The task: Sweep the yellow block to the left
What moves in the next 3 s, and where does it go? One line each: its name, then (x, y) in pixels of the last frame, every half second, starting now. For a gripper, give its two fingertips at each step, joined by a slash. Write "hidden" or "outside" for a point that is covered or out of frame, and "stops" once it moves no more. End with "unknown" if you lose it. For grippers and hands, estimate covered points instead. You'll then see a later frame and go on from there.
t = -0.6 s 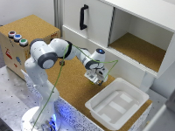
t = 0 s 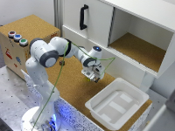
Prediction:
yellow block: (88, 79) (85, 76) (81, 73) (78, 71) (74, 69) stops
gripper: (93, 77)/(93, 77) (89, 74)/(89, 74) (86, 71)/(86, 71) (82, 69)/(82, 69) (79, 67)/(79, 67) (78, 65)/(78, 65) (76, 59)/(76, 59)

